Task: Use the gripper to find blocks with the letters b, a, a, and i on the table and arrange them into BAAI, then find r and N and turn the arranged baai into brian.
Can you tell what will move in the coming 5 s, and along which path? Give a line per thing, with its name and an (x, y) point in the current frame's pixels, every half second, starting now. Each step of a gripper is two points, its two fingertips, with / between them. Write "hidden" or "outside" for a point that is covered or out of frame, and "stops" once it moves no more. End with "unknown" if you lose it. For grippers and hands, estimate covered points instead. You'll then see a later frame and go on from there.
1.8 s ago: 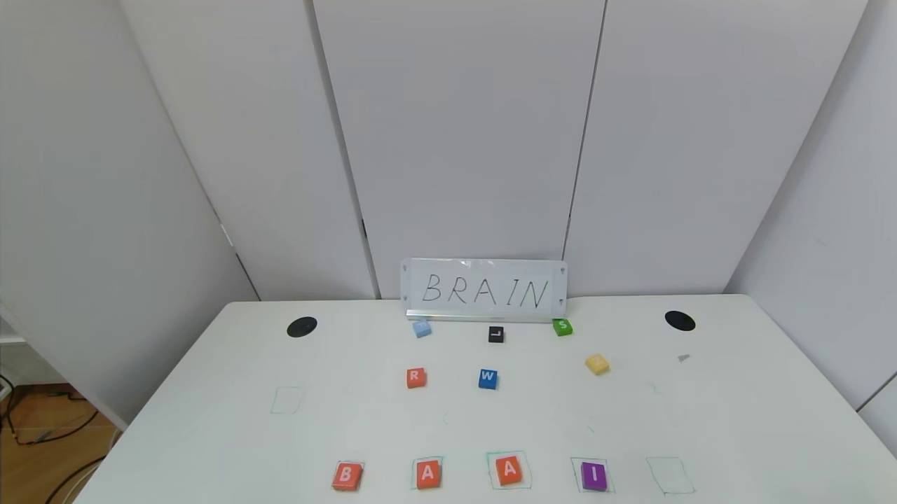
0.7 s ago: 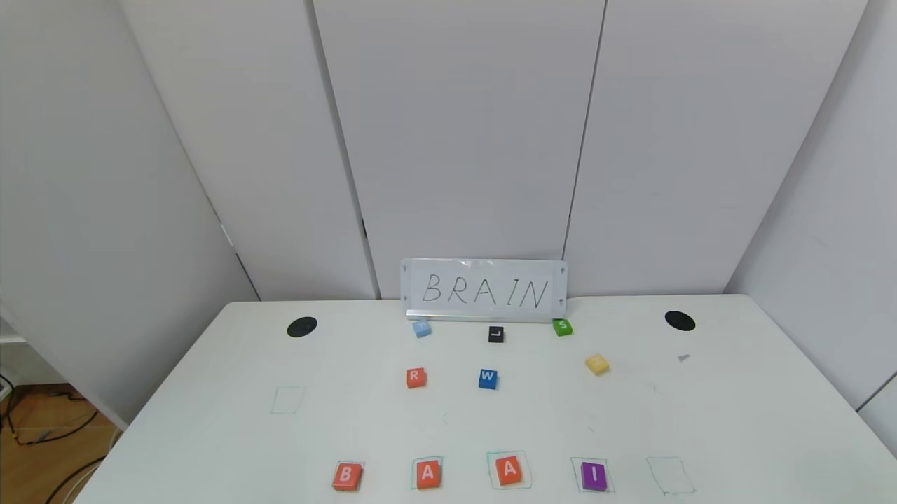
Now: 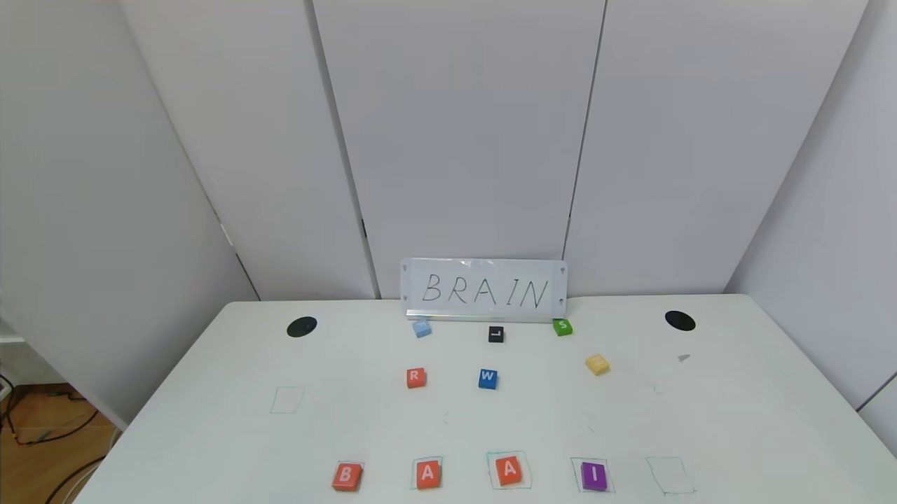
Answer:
robot's left gripper: outside (0, 313)/(114, 326) (178, 317)/(263, 332) (263, 378)/(345, 384) (333, 436)/(411, 436) (373, 462)/(447, 462) (383, 472)/(453, 474) (384, 476)/(453, 478) (398, 482)/(442, 482) (411, 483)/(430, 483) (410, 478)/(429, 478)
robot's right gripper: outside outside (755, 272)/(851, 277) (718, 282)/(810, 290) (714, 285)/(804, 293) (712, 287)/(801, 295) (713, 286)/(803, 295) stops

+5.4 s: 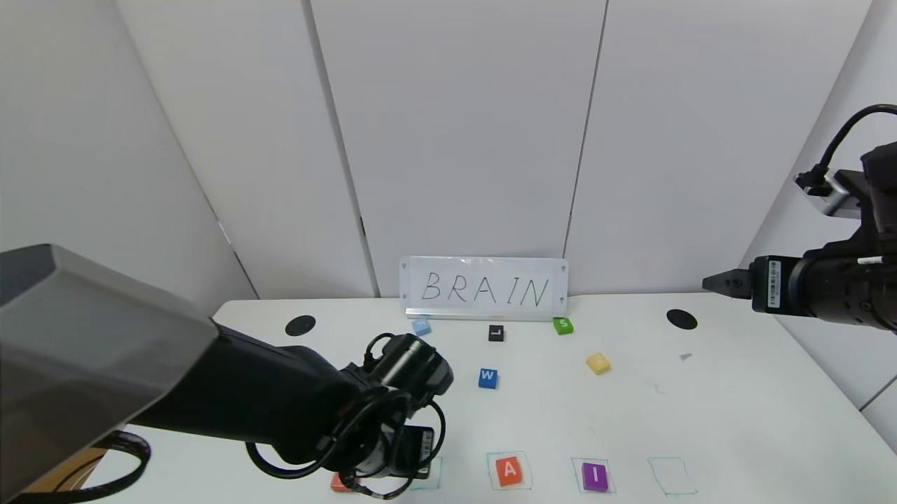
robot's left gripper: (393, 463)/(413, 464) (304, 436)/(324, 436) (248, 412)/(267, 411) (252, 406)/(270, 405) (261, 406)/(278, 405) (262, 408)/(279, 407) (264, 406)/(281, 404) (261, 408)/(288, 405) (249, 407)/(297, 402) (236, 398)/(295, 394) (264, 368)/(328, 366)

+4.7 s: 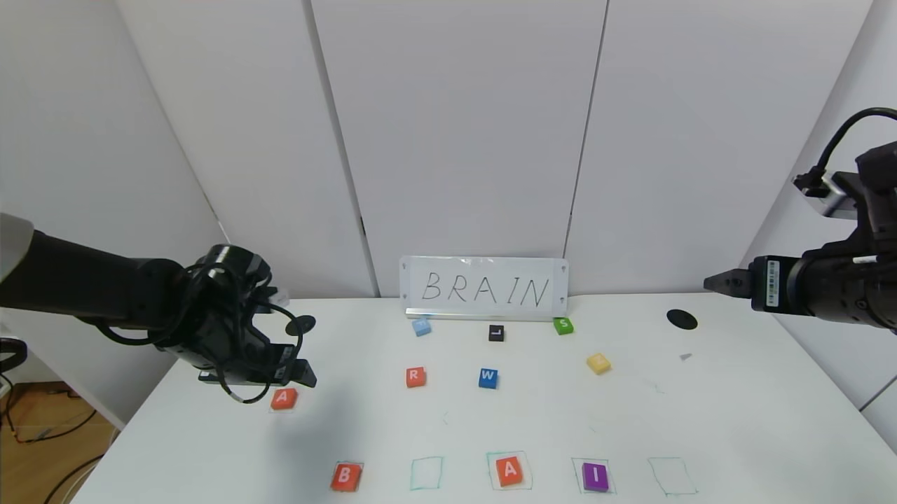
robot's left gripper: (238, 389)/(299, 387) (283, 356)/(347, 353) (329, 339)/(391, 336) (361, 348)/(420, 344) (373, 367)/(430, 362) (377, 376)/(432, 370) (379, 376)/(434, 370) (379, 379)/(434, 372) (384, 379)/(429, 374) (399, 378)/(414, 377) (399, 380)/(414, 378)

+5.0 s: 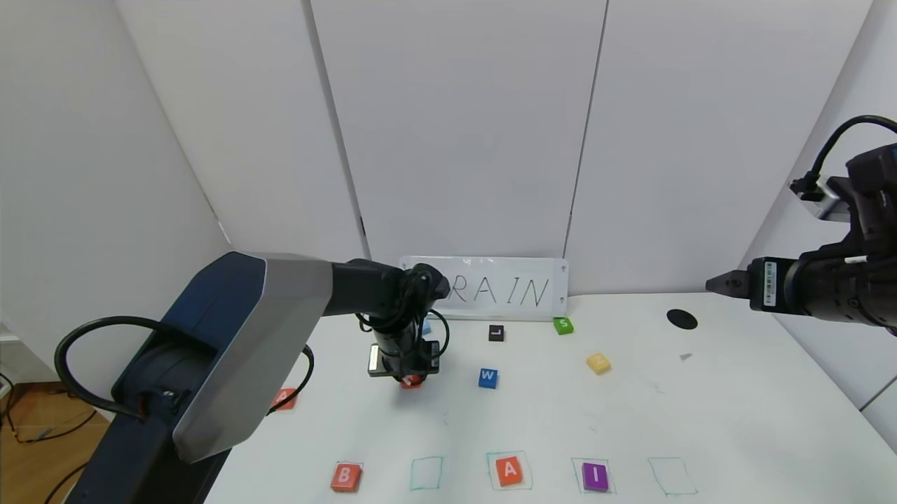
red letter R block: (411, 379) (407, 388) (406, 408) (409, 438) (417, 460) (422, 468) stops
robot's left gripper: (399, 380)/(414, 378) (397, 381)/(412, 380) (393, 403)/(410, 402) (395, 438)/(413, 437) (405, 457)/(423, 457) (408, 470)/(427, 470) (410, 475)/(429, 476) (410, 476)/(429, 477) (410, 476)/(429, 476) (396, 477)/(444, 478) (385, 466)/(446, 468)

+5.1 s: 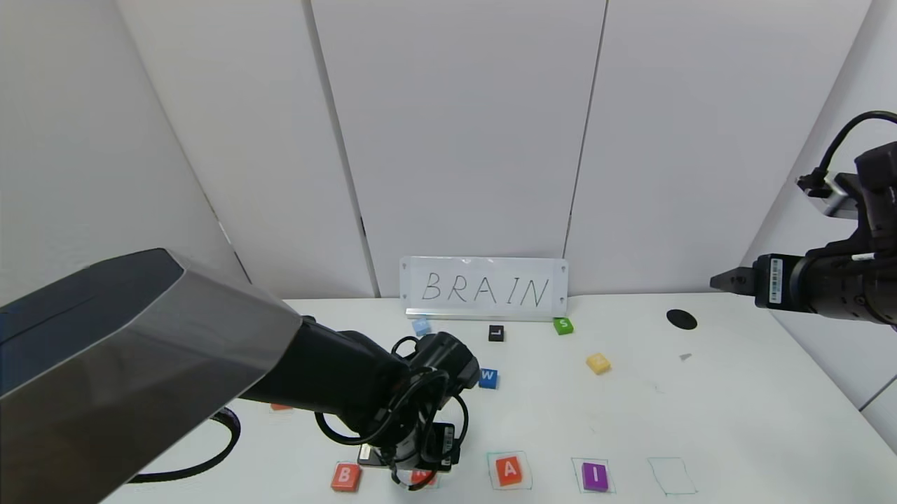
robot's left gripper: (383, 463)/(445, 465) (367, 437)/(434, 443) (341, 418)/(414, 425) (314, 389)/(391, 397) (287, 356)/(357, 371) (266, 351)/(337, 367) (266, 352)/(337, 369) (267, 357)/(338, 375) stops
robot's right gripper: (728, 283)/(819, 294) (726, 284)/(817, 295) (720, 290)/(810, 300) (713, 297)/(800, 306) (688, 298)/(770, 310) (633, 289)/(707, 311) (589, 311)/(648, 344) (594, 337)/(644, 376) (599, 352)/(647, 391) stops

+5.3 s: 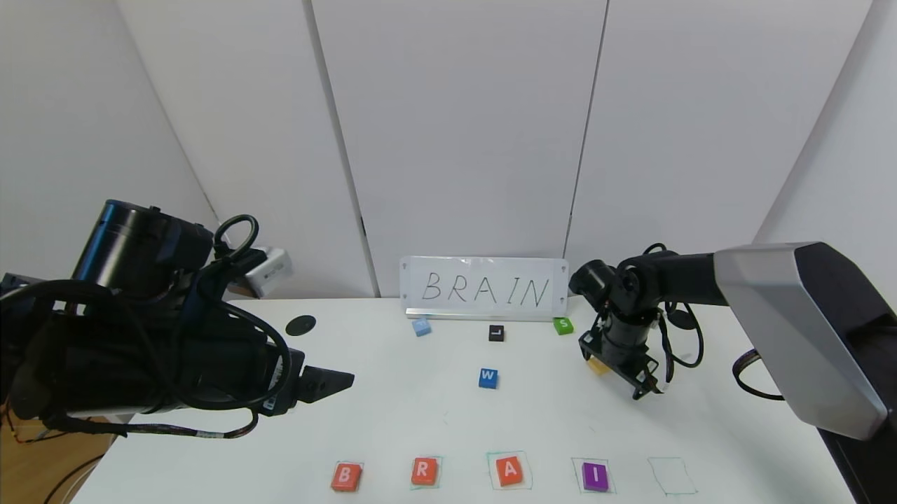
yellow letter block: (598, 364) (599, 364) (608, 369) (613, 373) (620, 370) (633, 380) (653, 411) (671, 441) hidden hidden hidden
robot's right gripper: (596, 358)/(644, 396) (595, 359)/(643, 397) (603, 364)/(636, 390) (612, 371)/(627, 382) (613, 366)/(628, 377) (634, 374)/(653, 384) (652, 412)/(673, 420) (670, 453)/(693, 457) (689, 487)/(712, 487) (687, 485)/(709, 484) (681, 487)/(702, 487)

